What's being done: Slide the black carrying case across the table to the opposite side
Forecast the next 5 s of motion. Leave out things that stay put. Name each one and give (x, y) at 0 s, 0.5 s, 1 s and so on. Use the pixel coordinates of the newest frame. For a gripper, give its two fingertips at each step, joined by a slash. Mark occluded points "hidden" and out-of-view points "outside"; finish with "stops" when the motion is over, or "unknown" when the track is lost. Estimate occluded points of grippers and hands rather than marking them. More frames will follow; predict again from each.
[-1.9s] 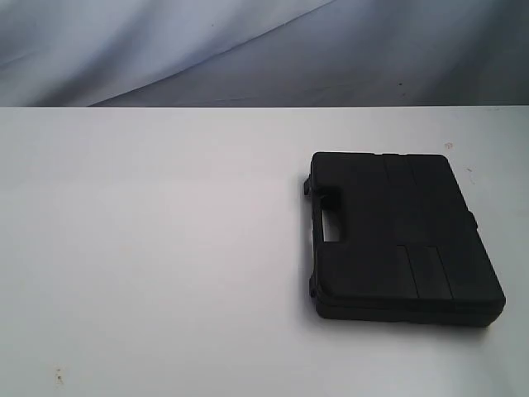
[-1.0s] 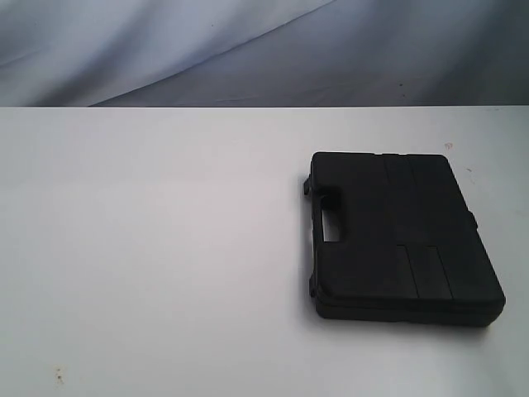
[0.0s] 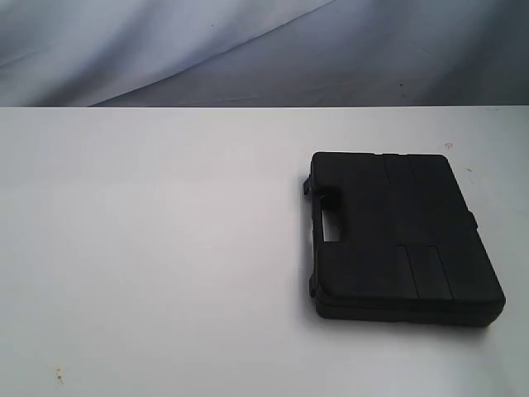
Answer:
robot's right gripper: outside outside outside outside outside outside (390, 182)/(390, 182) (314, 198)/(314, 198) (327, 187)/(327, 187) (302, 190)/(323, 189) (306, 214)/(331, 213)

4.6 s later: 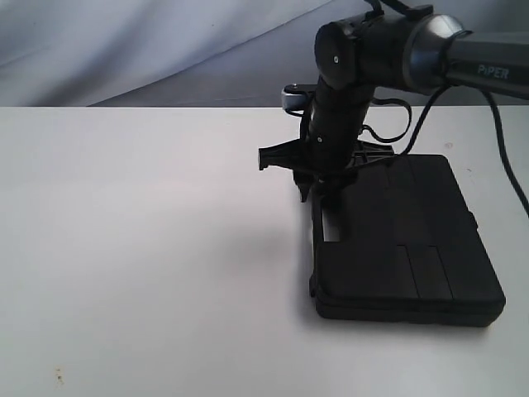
black carrying case: (402, 235) (402, 235) (402, 235) (402, 235) (396, 234) (347, 234) (310, 233) (301, 232) stops
robot's right gripper: (300, 198)/(325, 197) (307, 221)/(332, 220) (297, 217)/(321, 218) (300, 221)/(321, 222) (303, 227)/(315, 228) (252, 227)/(264, 229) (217, 225)/(229, 227) (218, 224)/(230, 226) (216, 221)/(235, 224) (234, 169)/(254, 169) (253, 52)/(253, 52)

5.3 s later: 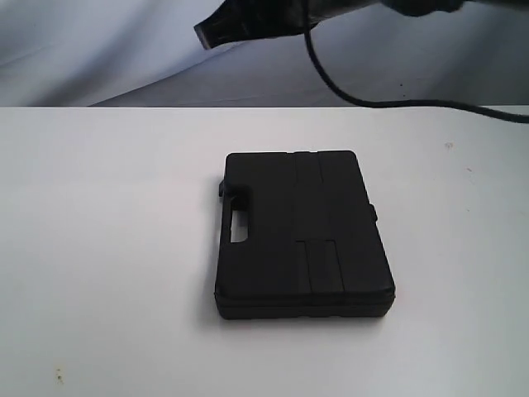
robot's right gripper: (253, 11)/(253, 11) outside outside outside outside outside outside stops

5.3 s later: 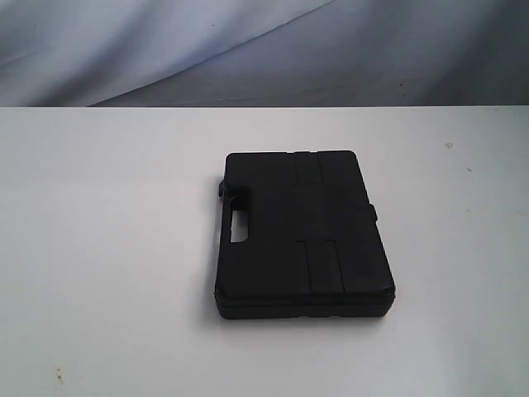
robot's left gripper: outside outside (160, 207)/(160, 207) (215, 190)/(215, 190) (218, 158)/(218, 158) (242, 192)/(242, 192) (215, 190)/(247, 190) (214, 220)/(244, 220) (214, 224)/(244, 225) (221, 225)/(239, 225) (226, 226)/(236, 226)

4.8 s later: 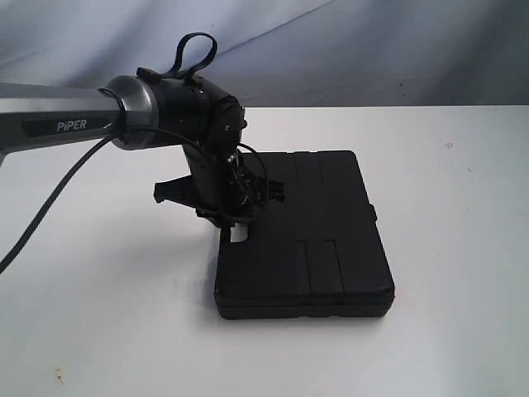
black carrying case: (301, 232) (301, 232) (288, 233) (240, 235) (163, 234) (145, 234) (134, 234) stops
robot's left gripper: (226, 225)/(236, 225) (219, 240)/(239, 241) (222, 237)/(232, 238) (172, 234)/(182, 235) (94, 237)/(104, 238) (76, 240)/(87, 241) (72, 239)/(82, 240) (72, 239)/(82, 240) (63, 235)/(88, 236) (50, 188)/(76, 189) (14, 109)/(14, 109)

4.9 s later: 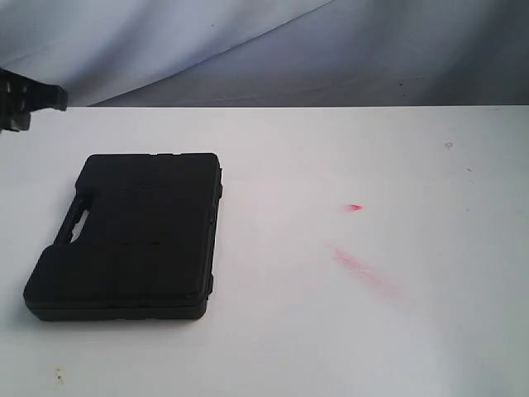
robot's left gripper: (26, 129)/(30, 129) outside outside outside outside outside outside outside outside outside outside

